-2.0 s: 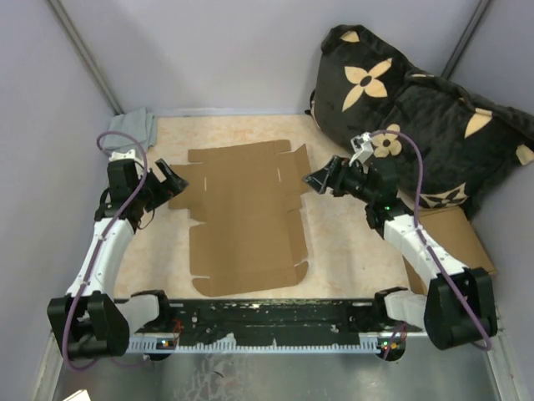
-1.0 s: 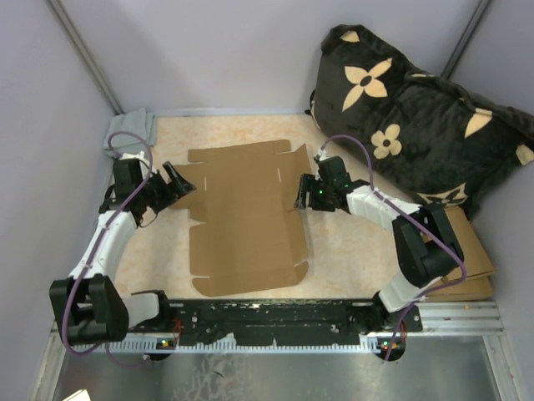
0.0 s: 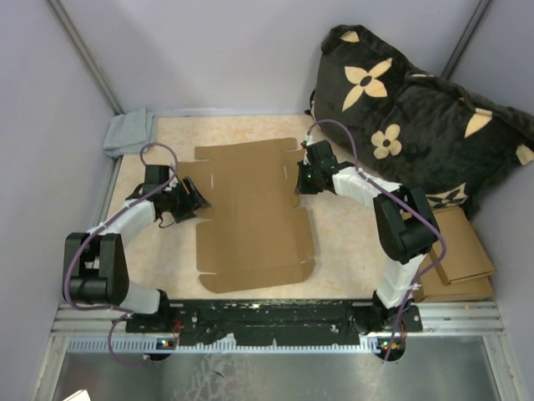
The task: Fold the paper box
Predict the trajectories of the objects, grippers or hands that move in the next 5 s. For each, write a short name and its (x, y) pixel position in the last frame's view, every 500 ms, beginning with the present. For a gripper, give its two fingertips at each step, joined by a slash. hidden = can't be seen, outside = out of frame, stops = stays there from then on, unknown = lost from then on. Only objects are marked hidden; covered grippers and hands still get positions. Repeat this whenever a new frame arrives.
brown cardboard box: (251, 214) (262, 214) (265, 215) (264, 216) (263, 218) (262, 229) stops
robot's left gripper: (196, 214)/(210, 204) (213, 212)/(228, 205) (229, 207)/(244, 200) (232, 215)/(247, 208) (234, 215)/(246, 209) (220, 206)/(237, 200) (198, 174)/(215, 165) (200, 171)/(216, 163) (204, 172)/(218, 165) (211, 166)/(223, 159) (221, 162)/(233, 156)
robot's right gripper: (296, 192)/(296, 192) (300, 195)/(300, 195) (295, 200)/(295, 200) (280, 205)/(294, 203) (282, 205)/(292, 204) (284, 209)/(304, 206) (296, 141)/(316, 142) (290, 156)/(309, 157) (287, 156)/(303, 157) (285, 157)/(300, 158) (271, 156)/(286, 156)

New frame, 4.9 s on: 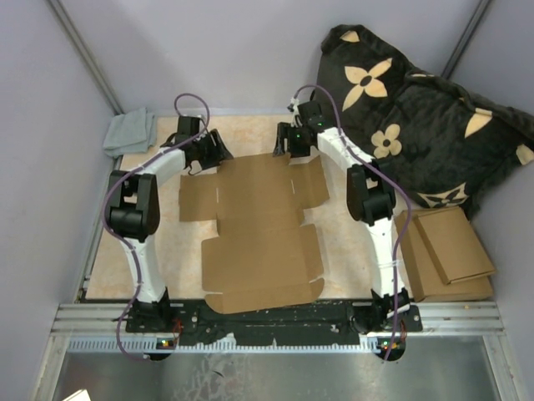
brown cardboard box: (259, 230) (259, 231) (260, 229) (265, 225) (265, 225) (265, 225) (264, 226) (264, 226) (263, 225) (263, 219) (268, 232)
robot's left gripper: (220, 163)/(232, 157) (226, 166)/(238, 160) (222, 167)/(235, 161) (204, 160)/(220, 154) (204, 163)/(219, 158) (205, 155)/(220, 150) (207, 156)/(220, 152) (214, 159)/(224, 157) (222, 157)/(222, 157) (214, 144)/(214, 144) (214, 168)/(214, 168)
robot's right gripper: (273, 156)/(288, 157) (262, 159)/(277, 159) (265, 160)/(281, 159) (285, 153)/(302, 151) (296, 150)/(303, 149) (299, 150)/(299, 150) (296, 150)/(296, 150) (295, 151)/(295, 151) (289, 154)/(301, 152) (297, 141)/(316, 139) (315, 166)/(336, 163)

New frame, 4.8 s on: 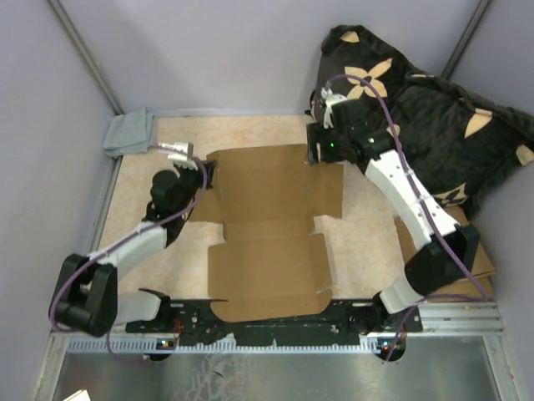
brown cardboard box: (267, 229) (269, 237) (270, 241) (278, 249) (281, 239) (284, 231) (284, 231) (283, 232) (276, 239) (264, 244) (256, 246)
robot's left gripper: (215, 160)/(215, 160) (216, 179)/(216, 179) (219, 181)/(219, 181) (216, 164)/(224, 168) (216, 171)/(224, 174) (221, 183)/(227, 184) (223, 184)/(229, 185) (226, 191)/(231, 191) (221, 191)/(221, 191) (209, 198)/(209, 198) (204, 197)/(204, 197)
robot's right gripper: (309, 156)/(330, 153) (321, 166)/(333, 164) (323, 173)/(325, 172) (329, 180)/(329, 180) (325, 166)/(325, 166) (321, 162)/(321, 162) (321, 162)/(321, 162) (320, 163)/(320, 163) (308, 167)/(329, 167) (346, 149)/(363, 153) (331, 174)/(344, 175)

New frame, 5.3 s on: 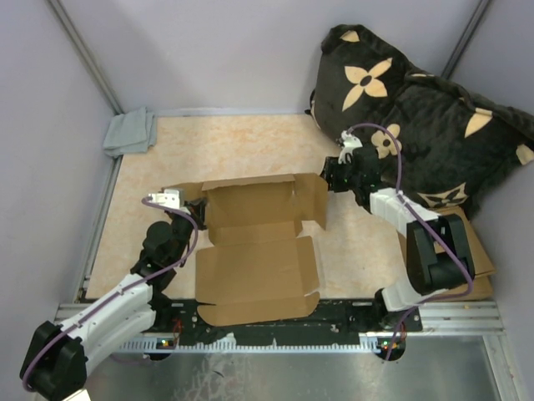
brown cardboard box: (255, 247) (253, 252) (250, 256) (247, 263) (247, 264) (247, 264) (248, 265) (249, 263) (251, 259) (251, 256) (256, 249)
robot's left gripper: (205, 198)/(205, 198) (206, 198)/(206, 198) (206, 201)/(206, 201) (206, 208)/(206, 208) (206, 210)/(206, 210) (206, 211)/(206, 211) (210, 211)/(210, 211) (209, 211)/(209, 211) (211, 208)/(211, 208) (212, 207)/(212, 207) (216, 205)/(216, 205)
robot's right gripper: (318, 180)/(329, 179) (311, 196)/(321, 194) (300, 204)/(310, 200) (299, 213)/(311, 208) (303, 227)/(314, 222) (300, 233)/(311, 227) (290, 227)/(304, 219) (283, 223)/(298, 216) (287, 227)/(304, 218) (290, 228)/(307, 220) (297, 220)/(310, 215)

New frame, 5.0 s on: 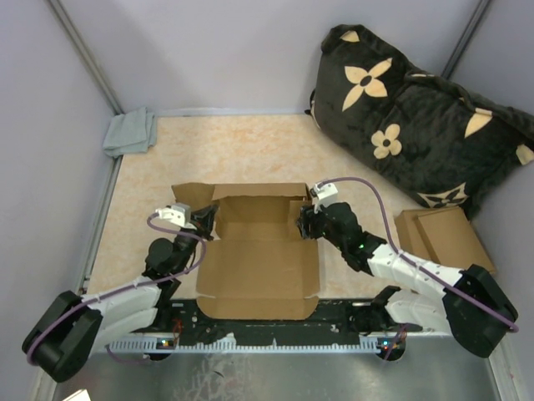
brown cardboard box: (256, 248) (256, 249) (259, 249) (264, 247) (267, 239) (272, 225) (282, 234) (285, 242) (288, 246) stops
robot's left gripper: (217, 205)/(217, 205) (217, 204)/(217, 204) (217, 205)/(217, 205) (220, 206)/(220, 206) (223, 205)/(224, 205) (210, 199)/(227, 202) (162, 174)/(180, 165) (184, 186)/(198, 181) (208, 198)/(219, 201) (223, 210)/(230, 216) (237, 207)/(245, 213)
robot's right gripper: (297, 219)/(310, 214) (291, 222)/(312, 212) (296, 220)/(307, 216) (307, 215)/(311, 214) (309, 206)/(309, 206) (323, 202)/(323, 202) (334, 206)/(334, 206) (330, 210)/(330, 210) stops

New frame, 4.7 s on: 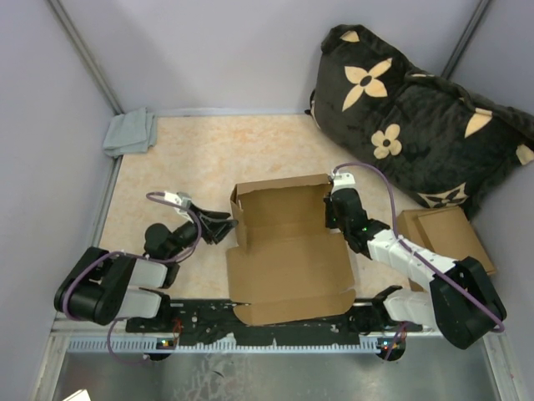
brown cardboard box: (290, 249) (284, 246) (281, 245) (281, 245) (281, 246) (279, 245) (280, 243) (281, 232) stops
robot's left gripper: (230, 213)/(237, 219) (237, 200)/(248, 204) (234, 203)/(242, 205) (242, 201)/(242, 201) (237, 205)/(239, 205) (231, 210)/(244, 210) (231, 209)/(248, 209) (222, 203)/(241, 202) (206, 215)/(224, 215) (200, 221)/(218, 220) (197, 224)/(214, 223)
robot's right gripper: (328, 211)/(328, 211) (327, 210)/(327, 210) (325, 209)/(326, 209) (328, 213)/(329, 212) (326, 212)/(326, 212) (324, 211)/(324, 211) (319, 209)/(329, 209) (317, 200)/(332, 200) (292, 155)/(312, 149) (271, 163)/(285, 151) (268, 166)/(280, 154)

